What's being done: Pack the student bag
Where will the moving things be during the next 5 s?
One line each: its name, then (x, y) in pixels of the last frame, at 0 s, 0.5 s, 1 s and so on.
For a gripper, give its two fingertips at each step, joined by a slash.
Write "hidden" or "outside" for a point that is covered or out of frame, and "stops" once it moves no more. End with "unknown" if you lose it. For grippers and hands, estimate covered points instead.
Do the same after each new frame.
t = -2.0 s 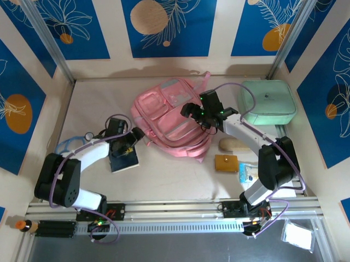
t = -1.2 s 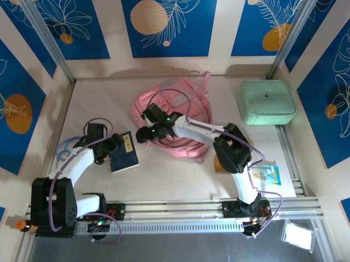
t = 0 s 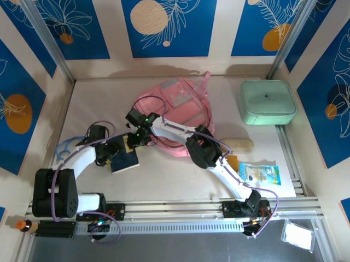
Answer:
dark blue notebook: (123, 152) (126, 149) (128, 145) (127, 140) (124, 126) (133, 106) (145, 97) (148, 95) (156, 97) (174, 98) (198, 100)
robot's left gripper: (109, 159)/(120, 150) (116, 152)/(124, 144) (122, 147)/(126, 142) (122, 147)/(124, 145) (118, 133)/(119, 132) (129, 107)/(130, 106) (145, 102)/(145, 101) (147, 101)/(147, 100) (147, 102)/(147, 101) (147, 107)/(157, 99) (174, 120)/(191, 127)
robot's right gripper: (133, 147)/(137, 145) (136, 143)/(140, 142) (138, 142)/(140, 142) (137, 142)/(140, 141) (142, 122)/(153, 121) (158, 119)/(168, 126) (155, 103)/(162, 113) (154, 102)/(158, 111) (158, 104)/(158, 105) (180, 101)/(181, 102) (217, 107)/(218, 108)

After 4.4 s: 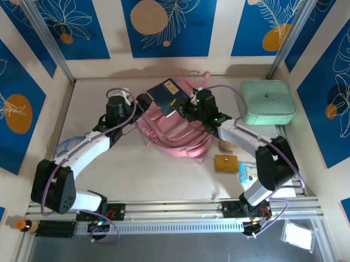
dark blue notebook: (169, 98) (193, 100) (217, 102) (227, 105) (228, 108) (222, 111) (205, 114) (188, 114) (180, 112) (180, 112) hidden
robot's left gripper: (144, 106)/(151, 98) (170, 119)/(187, 123) (183, 126)/(193, 136) (184, 127)/(188, 133) (181, 123)/(182, 123) (173, 107)/(173, 107) (174, 105)/(174, 105) (173, 103)/(173, 103) (171, 101)/(172, 101) (172, 101)/(172, 101) (170, 113)/(183, 118)
robot's right gripper: (173, 104)/(174, 105) (213, 104)/(214, 105) (225, 111)/(226, 112) (227, 114)/(228, 115) (230, 114)/(231, 115) (223, 122)/(224, 123) (198, 126)/(199, 127) (190, 119)/(191, 120) (182, 109)/(182, 111) (189, 111)/(195, 123) (213, 115)/(221, 127)

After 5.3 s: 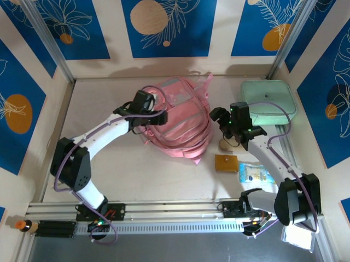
pink backpack: (173, 117) (173, 117) (173, 117) (173, 117) (165, 112) (164, 112) (168, 110) stops
robot's left gripper: (150, 117)/(165, 118) (136, 131)/(144, 127) (141, 129)/(147, 126) (144, 126)/(144, 126) (140, 129)/(140, 128) (143, 130)/(144, 129) (153, 127)/(153, 127) (153, 126)/(154, 126) stops
robot's right gripper: (213, 115)/(223, 126) (208, 120)/(218, 131) (204, 124)/(214, 134) (201, 129)/(208, 136) (196, 114)/(202, 118) (205, 104)/(217, 110) (169, 138)/(176, 139) (168, 140)/(172, 141) (164, 134)/(173, 135) (163, 134)/(173, 135) (167, 133)/(171, 133)

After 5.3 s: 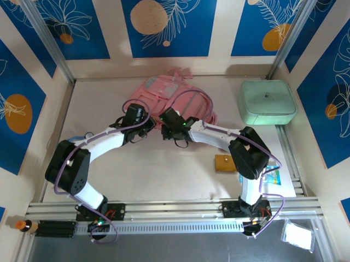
pink backpack: (170, 109) (170, 109) (169, 109) (169, 109) (164, 110) (159, 110) (156, 110) stops
robot's left gripper: (154, 124)/(154, 123) (153, 123)/(153, 123) (152, 124)/(152, 123) (151, 124)/(151, 124) (140, 125)/(141, 125) (122, 130)/(128, 122) (132, 139)/(135, 130) (136, 136)/(137, 133) (138, 135)/(138, 135) (138, 135)/(139, 135) (129, 127)/(137, 121)
robot's right gripper: (168, 132)/(171, 132) (173, 133)/(175, 133) (188, 136)/(191, 136) (188, 136)/(189, 136) (194, 139)/(194, 139) (167, 139)/(167, 139) (151, 138)/(151, 138) (151, 141)/(151, 141) (168, 141)/(168, 140) (182, 135)/(182, 135) (171, 135)/(171, 135)

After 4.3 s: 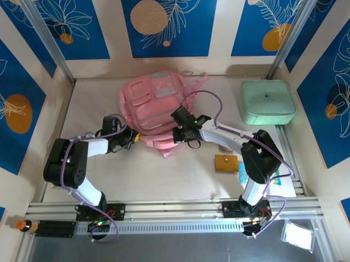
robot's left gripper: (139, 135)/(139, 135) (132, 133)/(136, 127) (141, 124)/(150, 124) (154, 130)/(161, 136) (161, 132)/(165, 139) (163, 136)/(163, 137) (161, 136)/(161, 136) (159, 134)/(160, 135) (158, 133)/(159, 137) (162, 134)/(164, 137) (163, 137)/(163, 137)
robot's right gripper: (181, 136)/(181, 136) (177, 134)/(177, 134) (169, 134)/(169, 134) (171, 134)/(171, 134) (171, 136)/(171, 136) (172, 136)/(172, 136) (183, 131)/(184, 131) (187, 125)/(187, 125) (181, 127)/(182, 127) (175, 132)/(175, 132) (175, 137)/(175, 137)

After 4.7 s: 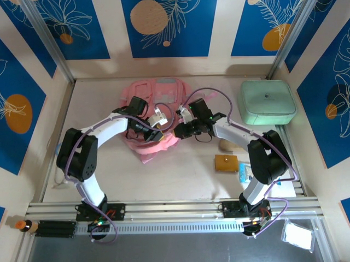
pink backpack: (155, 116) (156, 116) (156, 116) (156, 116) (156, 117) (156, 117) (156, 117) (156, 116) (155, 122) stops
robot's left gripper: (163, 135)/(164, 137) (164, 136)/(164, 136) (163, 134)/(163, 135) (161, 137)/(161, 138) (156, 127)/(160, 135) (153, 125)/(158, 135) (154, 125)/(158, 135) (157, 128)/(158, 128) (157, 127)/(157, 128) stops
robot's right gripper: (174, 134)/(174, 134) (181, 134)/(181, 134) (190, 121)/(191, 121) (191, 114)/(194, 114) (189, 111)/(198, 114) (172, 124)/(179, 128) (170, 126)/(177, 131) (175, 126)/(182, 131) (185, 110)/(191, 115) (178, 103)/(184, 107) (175, 107)/(181, 110)

